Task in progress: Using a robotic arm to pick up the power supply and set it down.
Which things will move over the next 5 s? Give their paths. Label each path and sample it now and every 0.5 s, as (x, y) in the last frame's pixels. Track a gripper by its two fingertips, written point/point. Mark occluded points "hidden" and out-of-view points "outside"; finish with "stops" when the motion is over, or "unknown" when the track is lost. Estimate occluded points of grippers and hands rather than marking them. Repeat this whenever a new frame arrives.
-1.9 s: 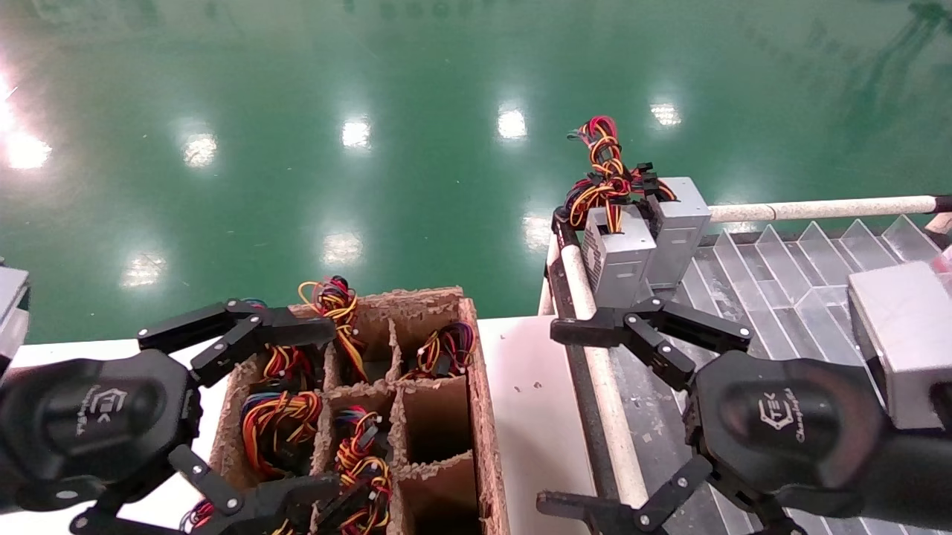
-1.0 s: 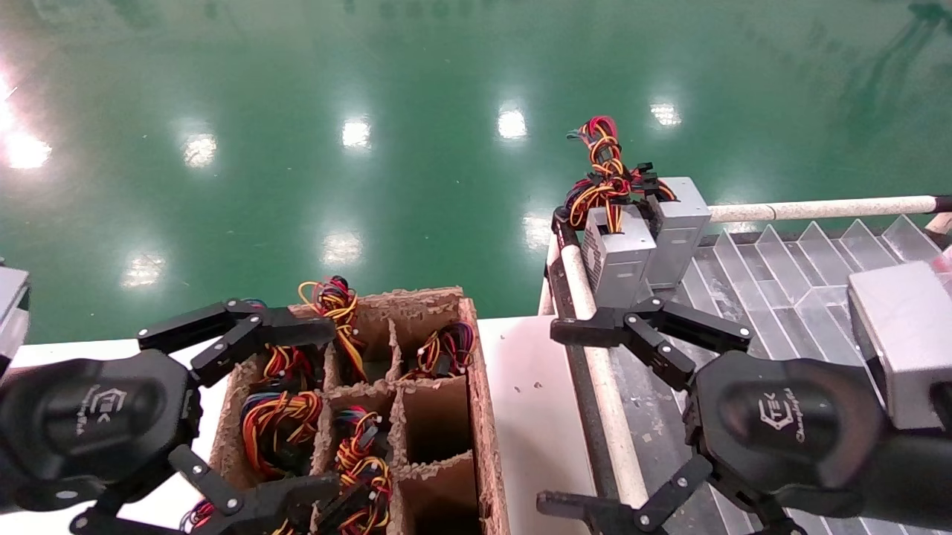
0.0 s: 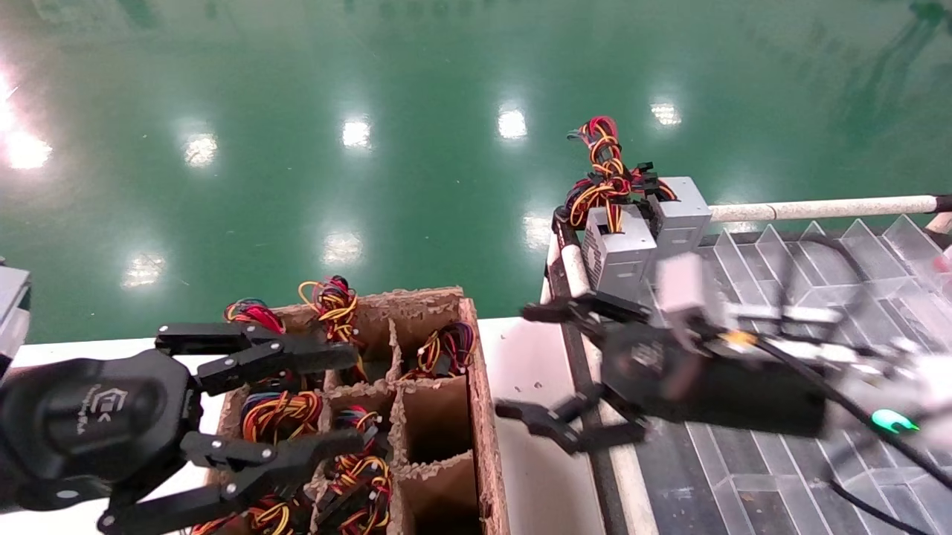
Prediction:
robot's left gripper: (354, 449)/(352, 355) (363, 415)/(361, 382) (363, 402)/(363, 394) stops
robot's right gripper: (511, 395)/(530, 322) (450, 375)/(472, 319) (435, 387)/(449, 342) (435, 365)/(438, 341) (447, 363)/(447, 338) (460, 366)/(458, 319) (469, 386)/(462, 324) (468, 381)/(460, 329) (460, 362)/(455, 336) (450, 336)/(449, 329) (441, 302)/(440, 299)

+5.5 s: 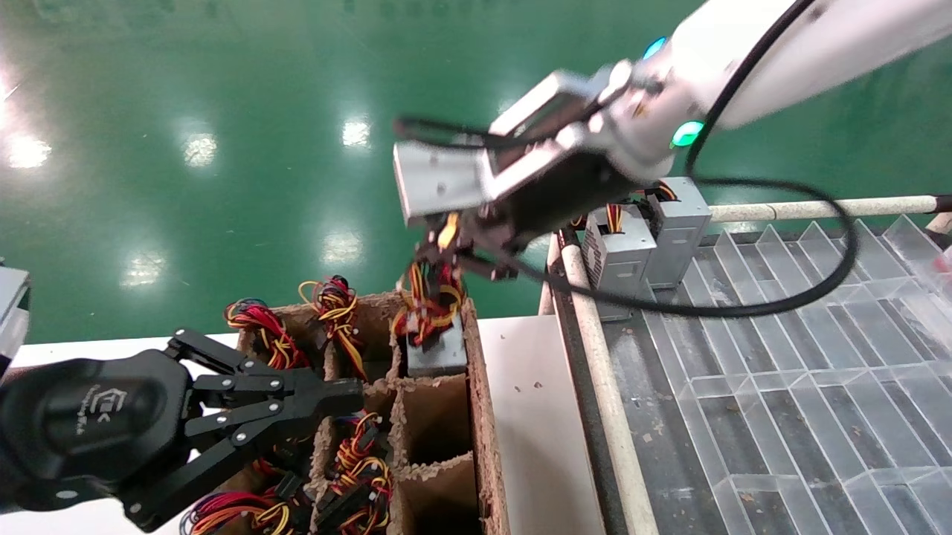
gray power supply with colored cables: (436, 354) (437, 305) (434, 276) (526, 220) (605, 199) (663, 231) (722, 263) (718, 275) (699, 282) stops
robot's right gripper: (438, 243)/(437, 239) (438, 169)/(437, 164) (445, 110)/(444, 105) (549, 33)/(549, 27) (773, 33)/(774, 27) (874, 109)/(876, 104) (837, 140)/(838, 135) (803, 150)/(804, 146) (748, 172)/(749, 168) stops

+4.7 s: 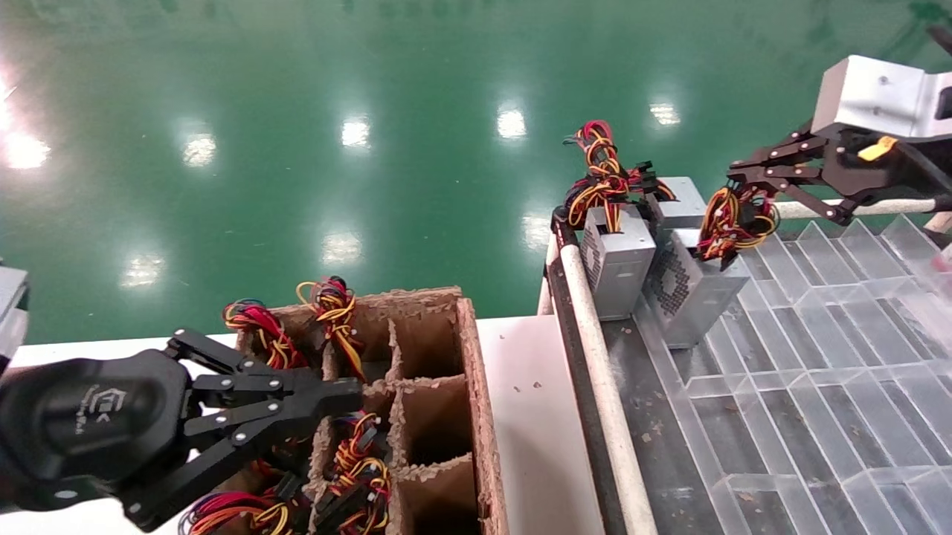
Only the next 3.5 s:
robot's left gripper: (363, 402)/(363, 394) (363, 402)/(363, 394) (363, 402)/(363, 394) (363, 402)/(363, 394) (363, 403)/(363, 393) (362, 420)/(360, 377) (351, 457)/(348, 349) unknown
robot's right gripper: (752, 177)/(753, 173) (749, 174)/(751, 167) (733, 168)/(741, 138) (664, 245)/(678, 182) (606, 328)/(619, 246) (568, 401)/(580, 302) (563, 472)/(571, 346) unknown

